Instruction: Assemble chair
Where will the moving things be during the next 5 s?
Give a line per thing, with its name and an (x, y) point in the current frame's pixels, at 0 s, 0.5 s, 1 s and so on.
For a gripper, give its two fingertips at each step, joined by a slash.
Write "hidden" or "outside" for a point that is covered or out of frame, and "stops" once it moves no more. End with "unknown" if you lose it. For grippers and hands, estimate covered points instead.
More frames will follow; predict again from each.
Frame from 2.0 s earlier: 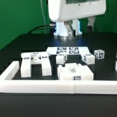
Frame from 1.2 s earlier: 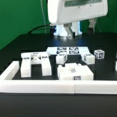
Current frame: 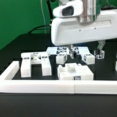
white chair seat: (75, 73) (75, 73) (75, 73) (75, 73) (75, 73) (76, 73) (93, 75) (101, 75) (103, 76) stops
gripper: (76, 55)/(96, 52) (75, 68)/(95, 65) (76, 75)/(95, 72) (84, 74)/(87, 73) (85, 73)/(86, 73) (89, 73)/(90, 73) (106, 75)/(107, 75) (116, 77)/outside (114, 77)/outside (98, 76)/outside (95, 61)/(116, 58)

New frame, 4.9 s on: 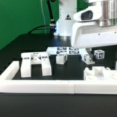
white chair leg: (88, 58) (88, 58) (88, 58) (88, 58) (88, 58) (88, 58) (88, 58) (88, 58) (88, 58) (89, 57) (89, 52)
gripper: (97, 63)/outside (94, 60)/(115, 58) (88, 57)/(106, 55) (90, 58)/(107, 55) (85, 57)/(101, 54) (85, 57)/(101, 54) (83, 57)/(99, 54) (83, 57)/(98, 55) (82, 59)/(98, 57) (87, 59)/(94, 58) (86, 56)/(93, 55)

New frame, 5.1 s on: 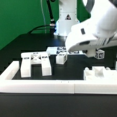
white chair leg: (89, 51) (90, 46) (92, 44) (95, 42) (100, 42) (105, 41) (115, 44) (116, 48) (116, 50) (116, 52) (116, 56)
gripper: (86, 53)/(93, 52) (86, 46)/(94, 45) (89, 45)/(96, 43) (91, 41)/(99, 40) (99, 39)/(108, 38) (102, 39)/(111, 38) (111, 40)/outside (113, 43)/outside (115, 43)/outside (116, 47)/outside outside

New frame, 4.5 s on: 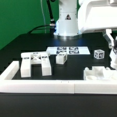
white chair leg: (116, 52) (116, 56) (116, 59) (116, 62) (116, 64) (116, 66) (116, 67) (115, 67) stops
gripper: (116, 47)/outside outside (116, 52)/outside (115, 55)/outside (114, 57)/outside (114, 60)/outside (114, 61)/outside (109, 61)/outside (107, 57)/outside (108, 51)/outside (110, 54)/outside

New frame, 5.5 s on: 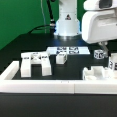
white chair seat: (102, 76) (102, 76) (102, 76) (103, 76) (106, 76) (108, 75) stops
gripper: (110, 55)/outside (105, 60)/outside (107, 60)/outside (111, 59)/outside (113, 59)/outside outside (114, 58)/outside (111, 59)/outside (116, 59)/outside (115, 60)/outside outside

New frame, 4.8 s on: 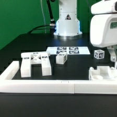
gripper: (116, 60)/outside outside outside (116, 59)/outside outside (112, 58)/outside (112, 59)/outside (115, 60)/outside outside outside (116, 59)/outside

